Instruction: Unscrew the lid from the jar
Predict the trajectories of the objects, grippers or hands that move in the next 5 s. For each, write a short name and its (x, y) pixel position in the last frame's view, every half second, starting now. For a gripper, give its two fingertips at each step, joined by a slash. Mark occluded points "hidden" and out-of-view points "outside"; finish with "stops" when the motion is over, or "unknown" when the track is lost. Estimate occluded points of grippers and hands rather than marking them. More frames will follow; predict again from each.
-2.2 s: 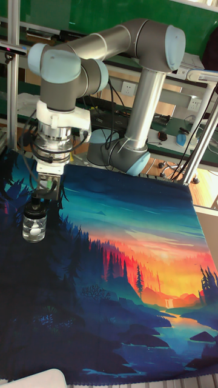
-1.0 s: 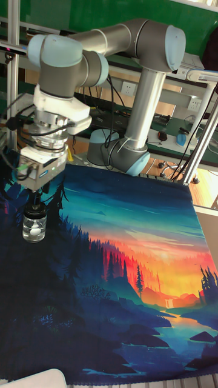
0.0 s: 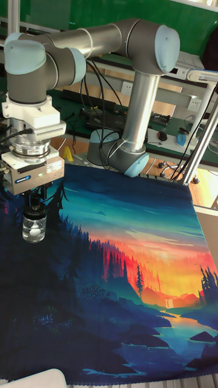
parallel robot gripper: (27, 206)/(44, 199) (27, 206)/(44, 200) (27, 206)/(45, 200) (27, 206)/(45, 200) (27, 206)/(45, 201) (29, 205)/(44, 201) (30, 205)/(44, 201) (31, 204)/(43, 201) stops

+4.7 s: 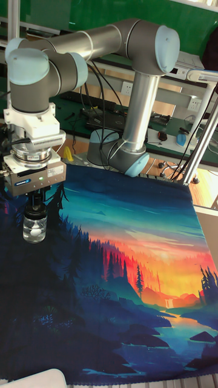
black jar lid with spoon: (36, 209) (37, 209) (37, 208) (37, 208) (38, 208) (40, 207) (42, 207) (44, 208) (45, 207) (44, 206) (44, 204)
clear glass jar: (35, 227) (36, 226) (36, 226) (37, 225) (37, 225) (39, 225) (41, 225) (42, 224) stops
parallel robot gripper: (31, 204)/(43, 201) (32, 203)/(43, 200) (33, 203)/(43, 199) (34, 203)/(43, 199) (35, 203)/(43, 199) (37, 203)/(44, 198) (40, 203)/(45, 198) (42, 203)/(46, 197) (44, 203)/(46, 197) (44, 201)/(46, 196) (44, 200)/(45, 194)

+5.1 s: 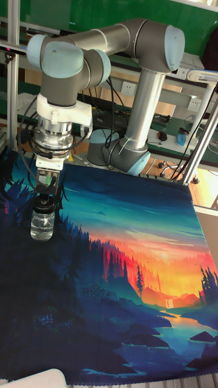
black jar lid with spoon: (44, 204) (44, 197) (44, 198) (43, 198) (43, 199) (44, 201) (44, 202) (44, 203) stops
parallel robot gripper: (44, 200)/(45, 194) (44, 194)/(46, 188) (43, 194)/(45, 188) (43, 194)/(45, 188) (42, 195)/(45, 189) (43, 196)/(45, 191) (43, 198)/(46, 192) (43, 199)/(46, 193) stops

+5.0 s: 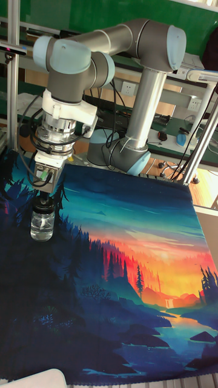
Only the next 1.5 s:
parallel robot gripper: (43, 200)/(46, 194) (44, 201)/(48, 196) (45, 203)/(49, 197) (46, 204)/(49, 198)

